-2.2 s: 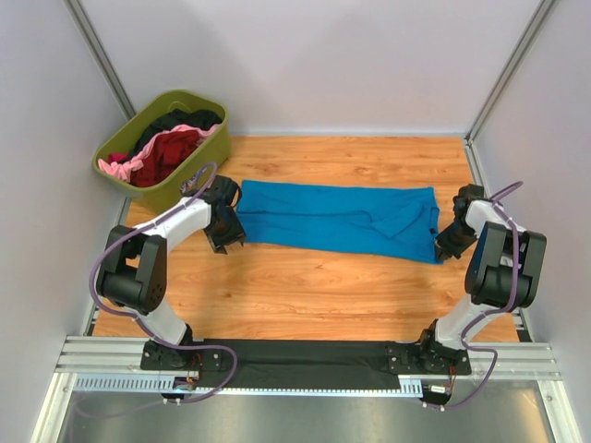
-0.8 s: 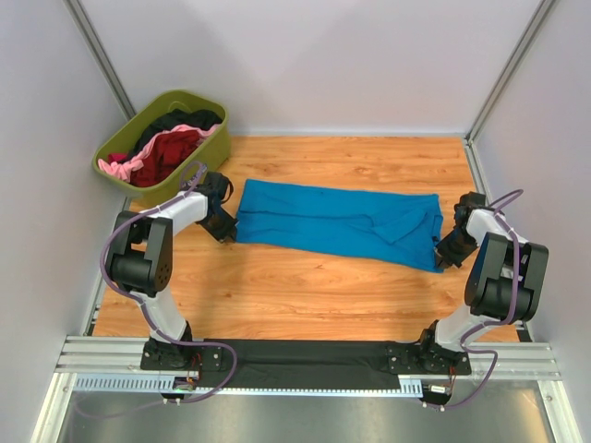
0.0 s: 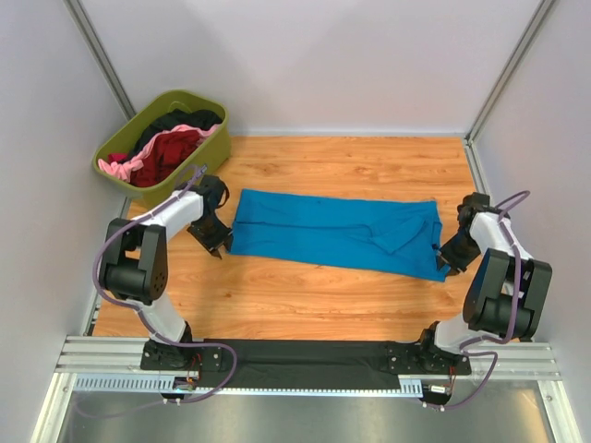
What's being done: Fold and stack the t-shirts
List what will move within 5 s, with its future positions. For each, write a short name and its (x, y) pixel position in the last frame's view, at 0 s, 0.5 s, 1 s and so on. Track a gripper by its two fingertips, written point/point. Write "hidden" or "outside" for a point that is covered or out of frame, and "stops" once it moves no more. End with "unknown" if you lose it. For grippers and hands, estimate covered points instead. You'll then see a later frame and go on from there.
robot's left gripper: (221, 257)/(227, 251) (239, 235)/(250, 226) (238, 246)/(250, 239) (234, 245)/(248, 239) (232, 245)/(247, 240) (231, 246)/(247, 241) (230, 248)/(245, 242) (227, 242)/(243, 237) (222, 250)/(236, 246) (219, 256)/(234, 253) (226, 235)/(242, 230)
robot's right gripper: (440, 270)/(446, 275) (399, 237)/(409, 249) (390, 237)/(398, 251) (390, 243)/(393, 249) (385, 236)/(385, 236) (382, 218)/(382, 218) (370, 212)/(373, 216) (391, 215)/(399, 221) (416, 259)/(422, 264) (429, 269)/(435, 273) (428, 252)/(438, 260)

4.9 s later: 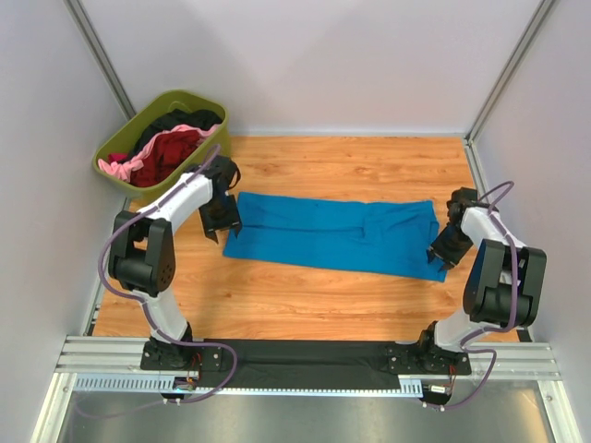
blue t-shirt: (339, 236) (339, 237) (339, 237) (339, 237) (341, 235) (351, 222) (352, 220) (352, 220) (344, 228) (337, 234) (335, 231)
robot's left gripper: (219, 242)/(235, 238) (230, 248)/(246, 243) (242, 204)/(258, 198) (253, 207)/(267, 202) (250, 204)/(265, 199) (239, 194)/(256, 188) (255, 228)/(272, 224) (264, 252)/(265, 252) (248, 280)/(248, 280) (235, 279)/(245, 275) (232, 243)/(246, 238)
robot's right gripper: (431, 263)/(440, 270) (421, 212)/(430, 219) (433, 205)/(440, 211) (428, 210)/(431, 214) (433, 215)/(434, 215) (432, 179)/(434, 181) (434, 172)/(448, 189) (419, 206)/(437, 225) (416, 233)/(433, 249) (424, 239)/(431, 246) (434, 219)/(439, 224)

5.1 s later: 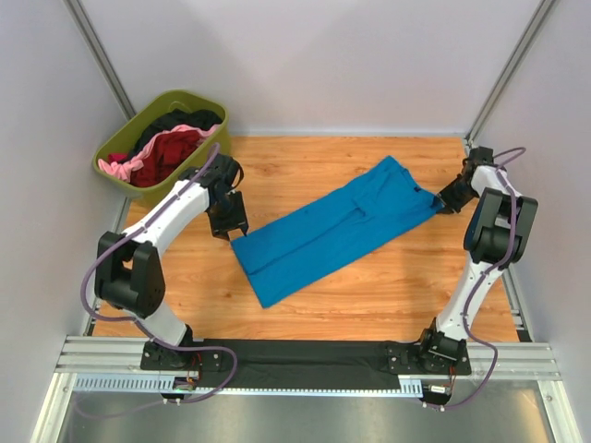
blue t-shirt: (334, 230) (343, 222) (343, 221) (343, 221) (337, 228) (324, 241) (322, 242) (321, 241) (331, 231) stops
robot's left gripper: (230, 239)/(245, 234) (235, 244)/(250, 241) (246, 259)/(259, 256) (252, 261)/(257, 260) (253, 269)/(253, 269) (238, 292)/(238, 292) (238, 294)/(238, 294) (237, 293)/(237, 293) (232, 292)/(252, 281) (247, 286)/(263, 280) (258, 284)/(266, 282)
robot's right gripper: (434, 207)/(438, 212) (422, 182)/(428, 190) (419, 192)/(429, 205) (416, 204)/(426, 217) (414, 201)/(425, 214) (412, 194)/(419, 202) (410, 177)/(414, 183) (403, 175)/(404, 175) (403, 155)/(404, 157) (408, 164)/(417, 176) (353, 242)/(370, 251)

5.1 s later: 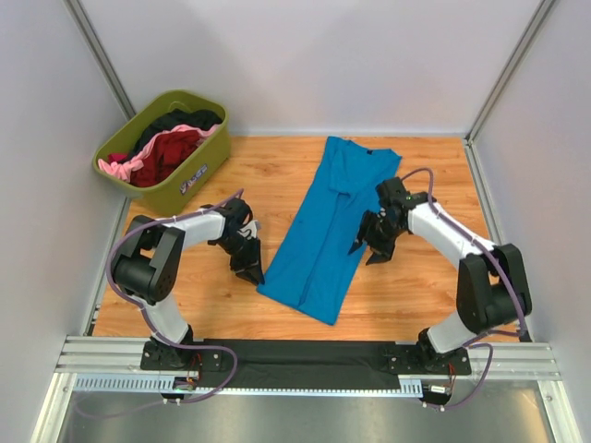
blue t-shirt: (332, 229) (329, 233) (326, 239) (327, 239) (330, 241) (333, 248) (334, 249) (335, 250) (335, 250) (336, 246) (338, 231)
robot's left gripper: (260, 284)/(264, 283) (258, 292)/(258, 292) (247, 303)/(259, 300) (247, 303)/(258, 300) (254, 311)/(266, 309) (261, 323)/(273, 320) (268, 326)/(274, 324) (274, 325)/(277, 325) (276, 328)/(278, 327) (284, 319)/(284, 319) (299, 272)/(299, 272)
robot's right gripper: (350, 253)/(366, 262) (329, 300)/(344, 306) (329, 326)/(341, 330) (332, 333)/(338, 335) (349, 337)/(349, 337) (361, 344)/(361, 344) (361, 344)/(361, 344) (365, 346)/(365, 346) (365, 346)/(365, 346) (361, 337)/(361, 337) (361, 284)/(361, 284)

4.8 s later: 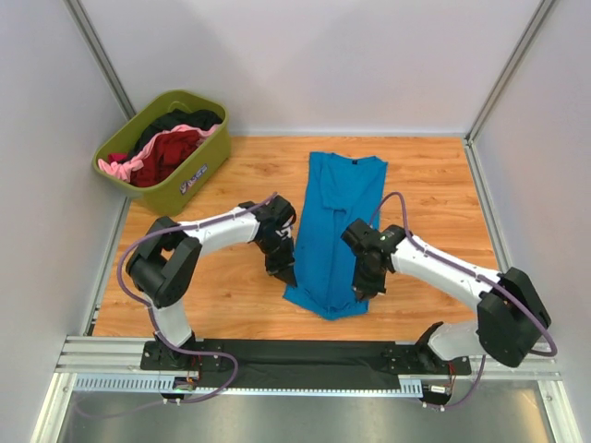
blue t-shirt: (338, 235) (339, 221) (340, 215) (341, 212) (341, 211) (341, 210) (340, 211) (340, 212) (339, 213) (325, 242) (326, 250)
robot's left gripper: (296, 286)/(296, 286) (299, 239)/(299, 239) (302, 215)/(302, 215) (306, 210)/(306, 210) (310, 202)/(310, 202) (298, 201)/(307, 195) (280, 238)/(290, 234) (289, 252)/(299, 249) (295, 258)/(295, 258) (282, 299)/(282, 299) (278, 283)/(281, 282)
robot's right gripper: (359, 299)/(359, 299) (368, 251)/(368, 251) (376, 230)/(376, 230) (377, 218)/(377, 218) (380, 211)/(380, 211) (373, 202)/(386, 206) (368, 247)/(382, 252) (367, 263)/(375, 266) (370, 268)/(370, 268) (367, 299)/(367, 299) (373, 281)/(375, 282)

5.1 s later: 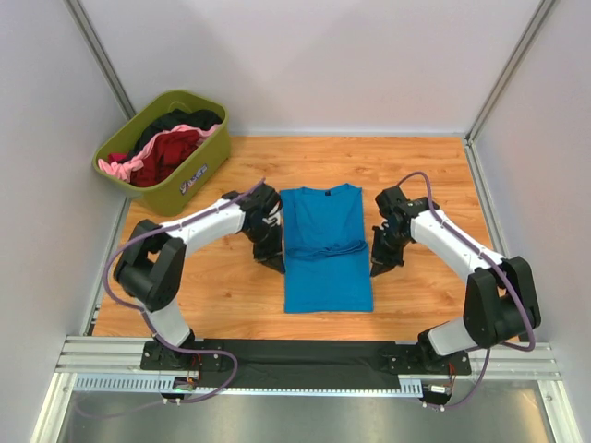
robot's left gripper: (284, 273)/(285, 273) (287, 256)/(287, 256) (281, 256)/(281, 256) (286, 256)/(286, 256) (288, 251)/(288, 251) (281, 242)/(281, 242) (281, 255)/(281, 255) (288, 255)/(288, 255) (295, 258)/(295, 258) (301, 247)/(301, 247) (295, 248)/(295, 248)
robot's right gripper: (372, 275)/(372, 275) (361, 255)/(361, 255) (358, 246)/(358, 246) (357, 234)/(357, 234) (358, 240)/(358, 240) (347, 247)/(347, 247) (326, 254)/(326, 254) (318, 256)/(318, 256) (316, 250)/(316, 250) (317, 247)/(317, 247) (345, 242)/(345, 242)

